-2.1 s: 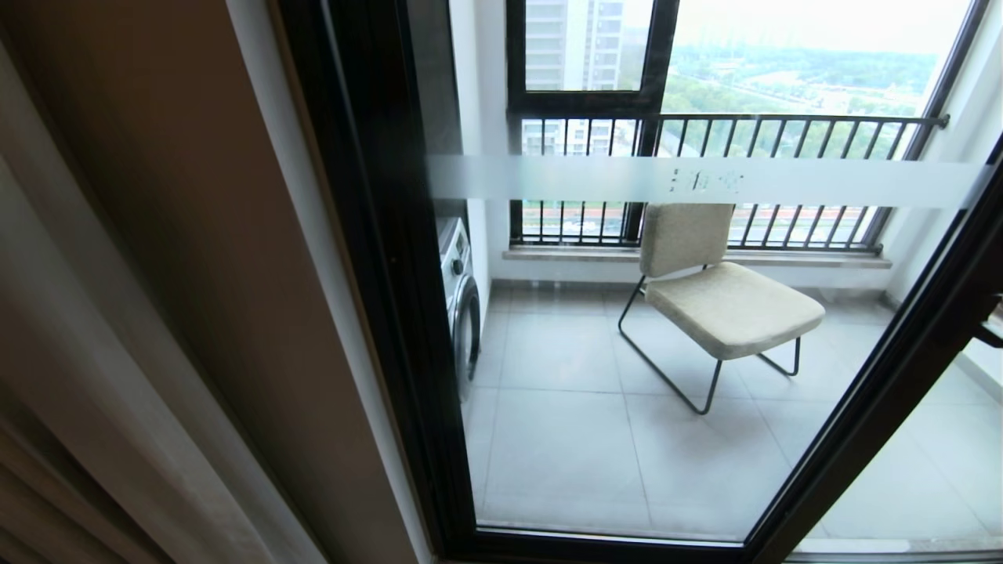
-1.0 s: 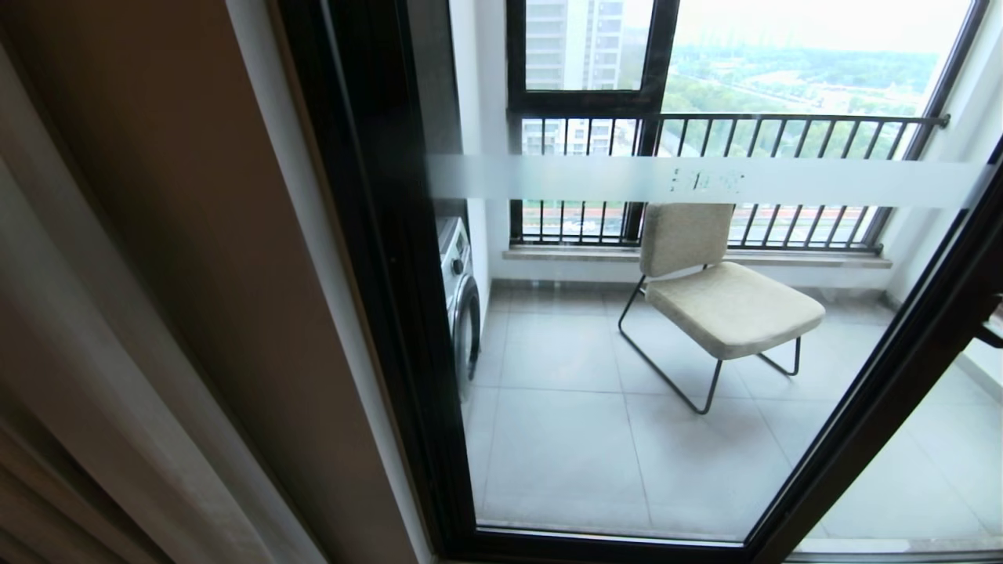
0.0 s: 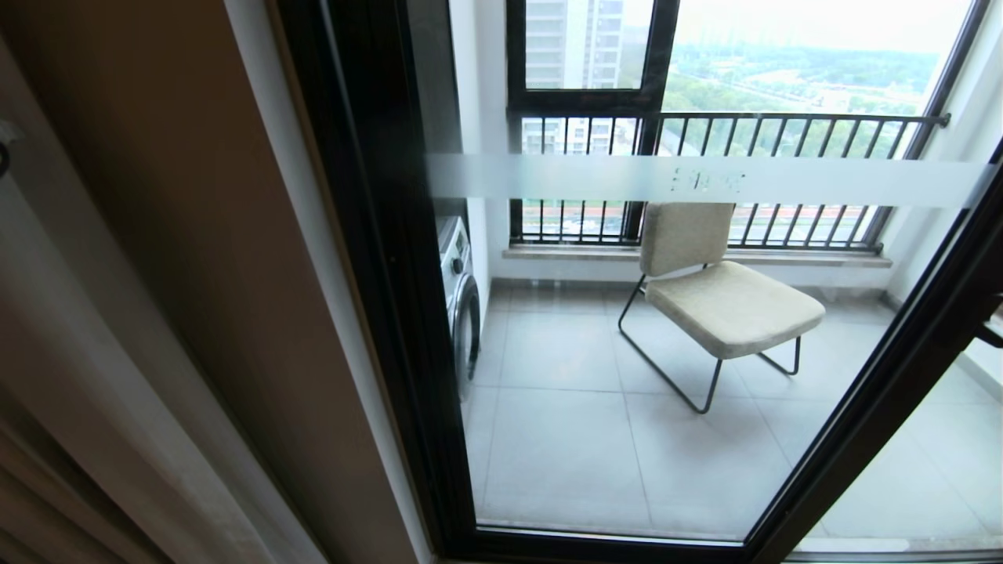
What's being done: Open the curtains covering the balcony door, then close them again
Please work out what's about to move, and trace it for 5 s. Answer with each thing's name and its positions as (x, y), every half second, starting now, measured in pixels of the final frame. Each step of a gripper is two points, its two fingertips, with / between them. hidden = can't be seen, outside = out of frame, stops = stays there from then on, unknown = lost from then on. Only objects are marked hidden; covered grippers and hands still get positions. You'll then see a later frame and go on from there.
white sheer curtain: (103, 376) (103, 374) (105, 369) (108, 361) (112, 354) (120, 338) (125, 326) (126, 320) stops
left gripper: outside outside outside outside (55, 108)/(60, 117) (78, 96)/(83, 106) (100, 122)/(105, 133) (116, 138)/(120, 149) (128, 141)/(133, 152) (136, 138)/(140, 150) (141, 142)/(145, 154)

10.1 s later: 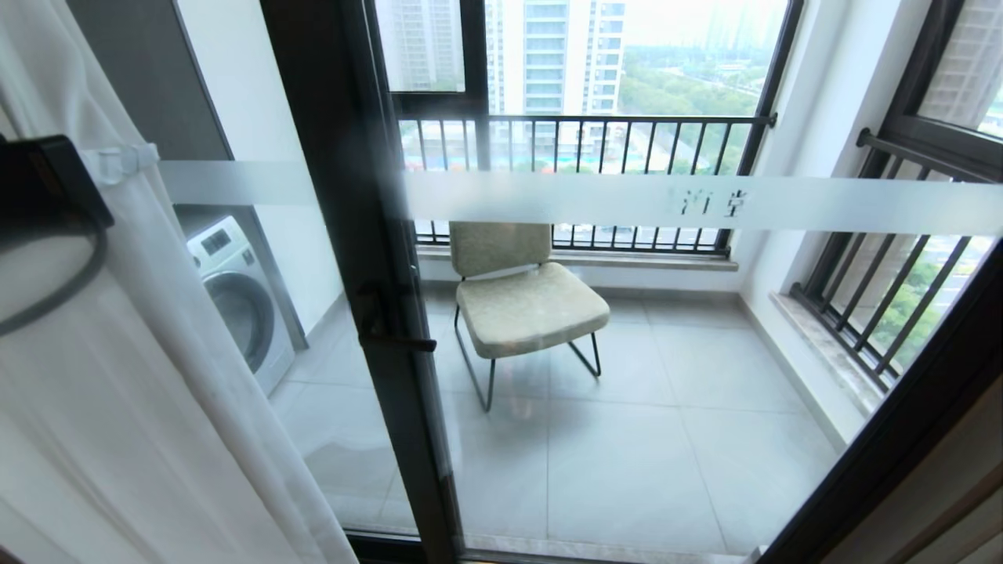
white sheer curtain: (128, 329) (133, 329) (136, 329) (152, 319) (190, 303) (230, 293) (260, 288) (269, 290) (252, 294) (200, 316) (158, 331)
left gripper: (154, 147)/(158, 160) (158, 144)/(163, 156) (161, 139)/(166, 152) (212, 130)/(217, 143) (314, 138)/(317, 150) (422, 123)/(424, 135) (500, 125)/(502, 137) (514, 143)/(516, 156) (471, 154)/(473, 166) (334, 154)/(337, 167) (234, 157)/(238, 170)

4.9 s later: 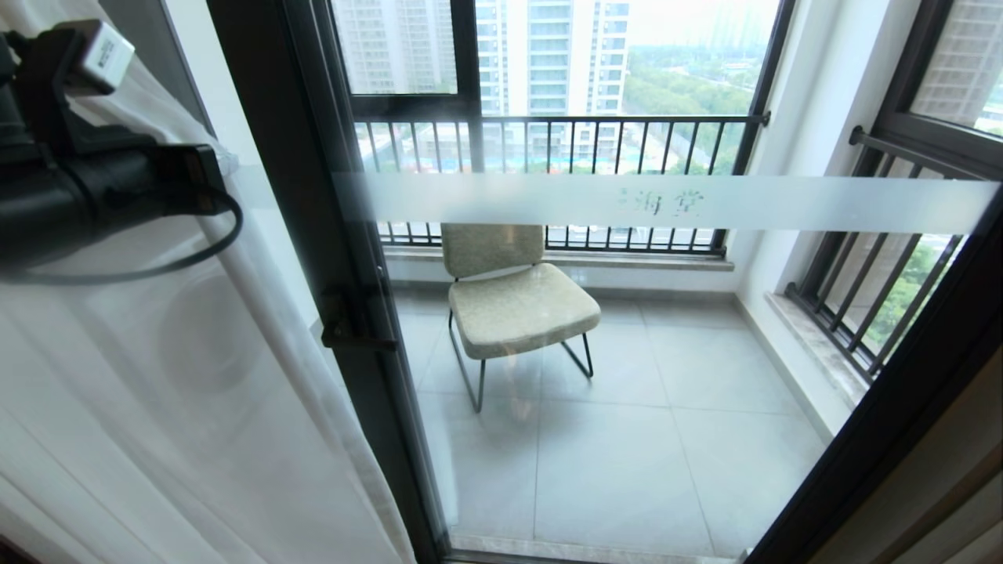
white sheer curtain: (160, 332) (145, 323) (133, 337) (124, 344) stops
left gripper: (232, 157)/(235, 169) (250, 163)/(256, 175) (210, 211)/(215, 222) (116, 342)/(122, 356) (73, 427)/(80, 441) (33, 509)/(42, 523) (33, 547)/(41, 559) (38, 539)/(47, 552) outside outside outside

